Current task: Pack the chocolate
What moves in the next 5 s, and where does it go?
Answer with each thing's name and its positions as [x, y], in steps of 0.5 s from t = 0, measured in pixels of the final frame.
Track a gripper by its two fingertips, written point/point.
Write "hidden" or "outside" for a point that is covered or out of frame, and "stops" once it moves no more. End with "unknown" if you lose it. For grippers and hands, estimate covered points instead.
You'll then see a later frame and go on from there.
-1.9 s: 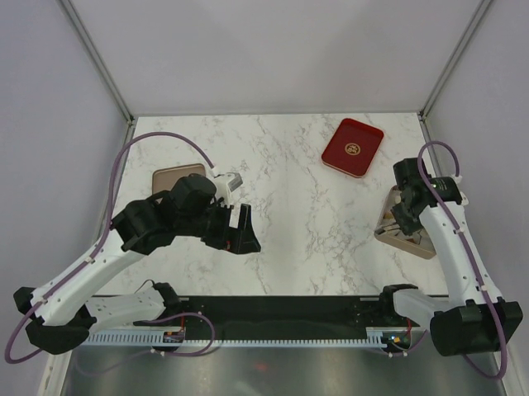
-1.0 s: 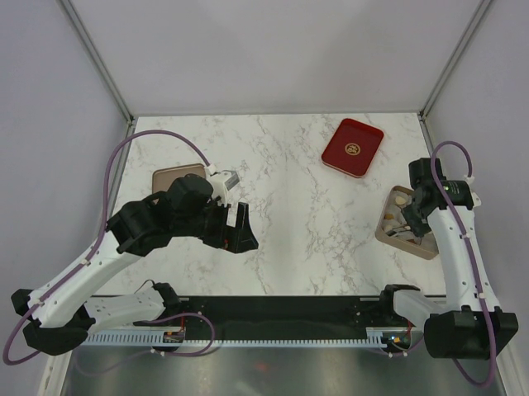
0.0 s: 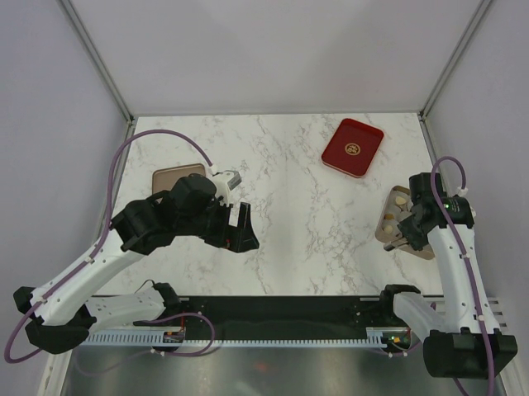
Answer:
metal tongs: [409, 238] [409, 246] [408, 248] [408, 248] [408, 248] [412, 235] [401, 186] [345, 153] [334, 166] [327, 179] [306, 189]
red tray with gold emblem: [353, 148] [353, 148] [353, 148] [353, 148] [353, 148] [353, 148] [353, 148] [353, 148] [355, 144] [356, 139] [357, 138]
robot's left gripper: [232, 236]/[258, 244] [232, 237]/[258, 245] [233, 237]/[258, 246] [233, 238]/[258, 247] [232, 236]/[258, 246] [233, 236]/[259, 246] [235, 232]/[261, 241] [242, 202]/[271, 211] [239, 178]/[269, 178] [232, 176]/[260, 168] [210, 206]/[237, 200]
robot's right gripper: [405, 237]/[410, 244] [406, 243]/[411, 251] [405, 245]/[410, 253] [405, 244]/[411, 254] [405, 244]/[411, 255] [408, 238]/[413, 247] [412, 180]/[419, 187] [339, 160]/[348, 162] [325, 171]/[333, 171] [327, 191]/[335, 190] [299, 196]/[309, 196]

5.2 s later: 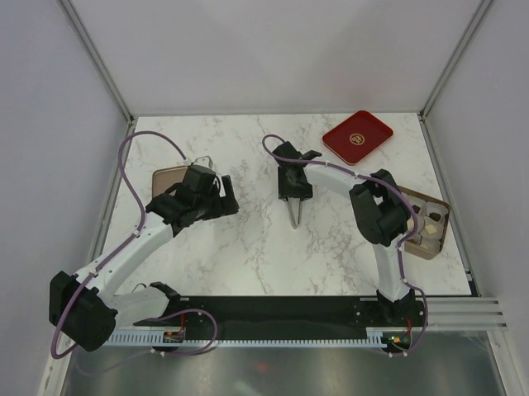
square gold tin lid: [179, 190] [179, 190] [179, 190] [179, 190] [184, 191] [199, 186] [217, 193] [226, 203] [226, 208] [220, 217] [249, 189]
robot's left gripper: [210, 211]/[237, 206] [216, 210]/[241, 206] [196, 186]/[219, 180] [205, 194]/[221, 192] [213, 195]/[214, 195] [221, 187]/[221, 187] [231, 206]/[231, 206] [237, 214]/[237, 214] [237, 220]/[237, 220] [233, 217]/[234, 217] [208, 120]/[224, 119]
robot's right gripper: [287, 199]/[303, 199] [287, 185]/[311, 186] [281, 194]/[304, 192] [292, 198]/[315, 193] [297, 201]/[321, 195] [282, 186]/[304, 175] [267, 188]/[280, 163] [258, 201]/[256, 175] [243, 211]/[235, 194] [236, 205]/[235, 202] [257, 205]/[259, 202]

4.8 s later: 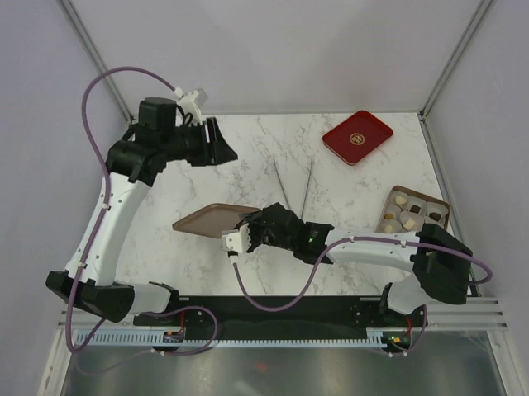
square gold tin lid: [217, 221] [274, 164] [277, 162] [280, 150] [277, 153] [275, 157] [278, 164] [288, 183] [293, 196] [294, 196] [300, 196]
gold tin box of chocolates: [412, 222] [412, 222] [412, 222] [412, 222] [412, 222] [412, 222] [412, 222] [412, 222] [411, 222] [408, 222] [389, 220]
robot's left gripper: [222, 157]/[236, 157] [217, 137]/[232, 136] [238, 145]/[246, 148] [247, 147]/[249, 151] [253, 147]/[252, 148] [255, 152]/[255, 152] [262, 158]/[262, 157] [281, 187]/[281, 186] [280, 189]/[281, 188] [282, 190]/[283, 189] [289, 190]/[290, 189]
robot's right gripper: [240, 218]/[240, 215] [292, 180]/[294, 179] [296, 176]/[297, 175] [301, 162]/[300, 161] [299, 164]/[298, 164] [301, 165]/[302, 166] [353, 166]/[361, 171] [388, 190]/[397, 194] [384, 203]/[393, 208] [375, 209]/[380, 212] [355, 209]/[361, 211]

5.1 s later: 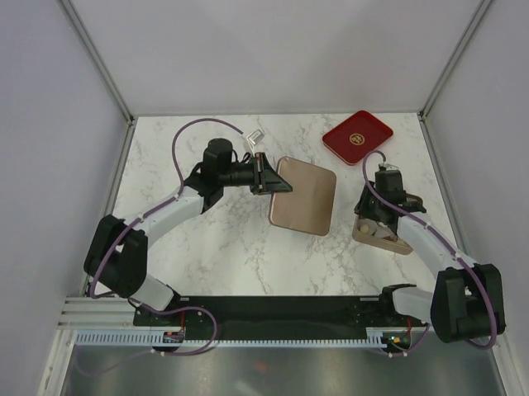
square gold tin lid: [303, 196] [344, 198] [383, 201] [396, 208] [400, 208] [398, 210] [394, 214] [392, 214] stops
robot's left gripper: [291, 189]/[292, 188] [334, 181]/[334, 180] [370, 191]/[371, 190] [383, 200]/[384, 199] [388, 200]/[389, 199] [386, 201]/[387, 200] [381, 204]/[382, 203] [375, 203]/[378, 201] [363, 199]/[370, 196] [351, 202]/[360, 199] [325, 203]/[337, 203]
robot's right gripper: [356, 208]/[365, 211] [407, 148]/[423, 158] [420, 164]/[437, 175] [418, 165]/[433, 177] [419, 165]/[434, 176] [418, 166]/[433, 177] [417, 167]/[433, 178] [416, 167]/[432, 178] [414, 167]/[430, 178] [403, 179]/[410, 184] [381, 206]/[381, 206]

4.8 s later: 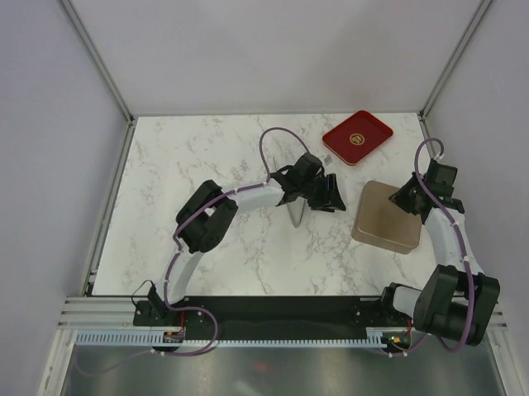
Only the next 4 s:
robot's left gripper: [334, 210]/[344, 209] [313, 198]/[326, 198] [306, 195]/[319, 197] [286, 199]/[301, 202] [288, 202]/[303, 204] [276, 194]/[292, 198] [247, 196]/[269, 203] [228, 196]/[254, 203] [216, 201]/[241, 209]
robot's right gripper: [391, 198]/[391, 198] [376, 200]/[376, 200] [375, 190]/[375, 190] [387, 191]/[387, 191] [387, 184]/[387, 184] [369, 187]/[369, 187] [367, 196]/[368, 196] [338, 182]/[364, 183] [340, 191]/[365, 189]

